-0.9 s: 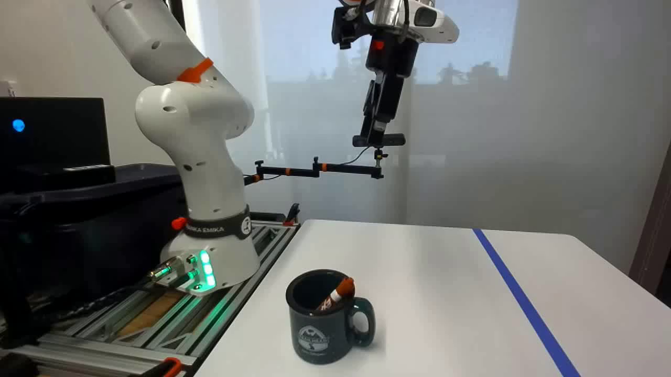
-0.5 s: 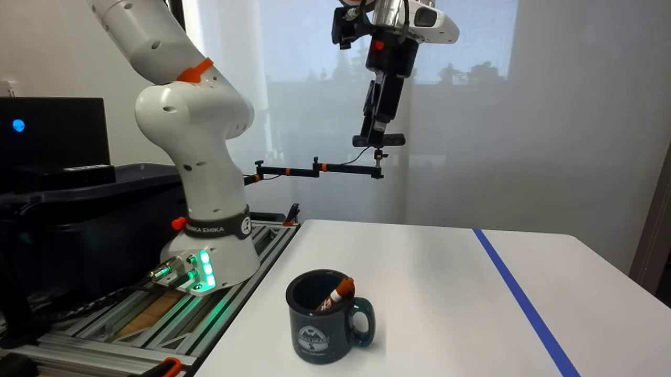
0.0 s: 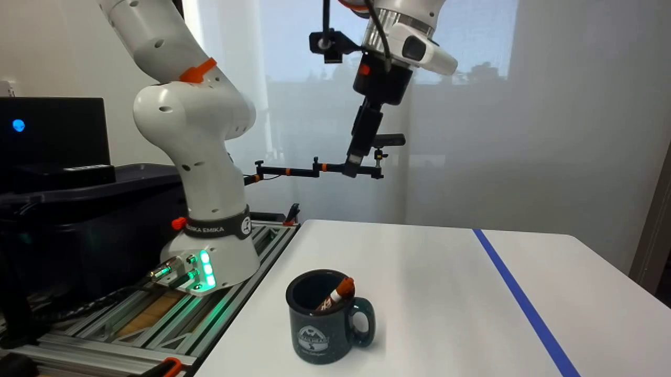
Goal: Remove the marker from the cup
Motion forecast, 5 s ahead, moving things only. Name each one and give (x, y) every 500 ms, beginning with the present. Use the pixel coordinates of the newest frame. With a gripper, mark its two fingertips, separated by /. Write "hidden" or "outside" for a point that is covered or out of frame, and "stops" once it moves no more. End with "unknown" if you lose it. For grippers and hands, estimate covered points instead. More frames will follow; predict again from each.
orange-capped marker: (326, 305) (326, 305) (326, 305) (326, 305) (326, 305) (326, 305) (326, 305) (326, 304) (326, 294) (330, 289) (342, 322)
gripper: (348, 176)/(351, 159) (320, 223)/(334, 194) (333, 254)/(338, 222) (352, 275)/(346, 243) (350, 280)/(344, 247) (354, 292)/(346, 257) (349, 297)/(344, 275) (348, 293)/(347, 285) (348, 288)/(347, 280) (351, 248)/(349, 241) (375, 248)/(372, 240)

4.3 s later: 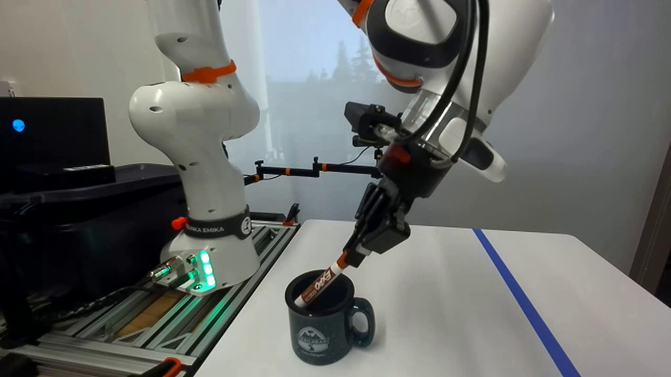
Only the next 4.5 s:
orange-capped marker: (326, 278) (338, 311) (350, 344) (362, 375) hidden hidden hidden hidden hidden hidden
gripper: (349, 265)/(348, 257) (363, 233)/(361, 225) (393, 309)/(388, 298) (389, 370)/(385, 357) outside outside outside/(410, 341) (419, 324)/(403, 280) (405, 277)/(400, 244) (401, 266)/(402, 236)

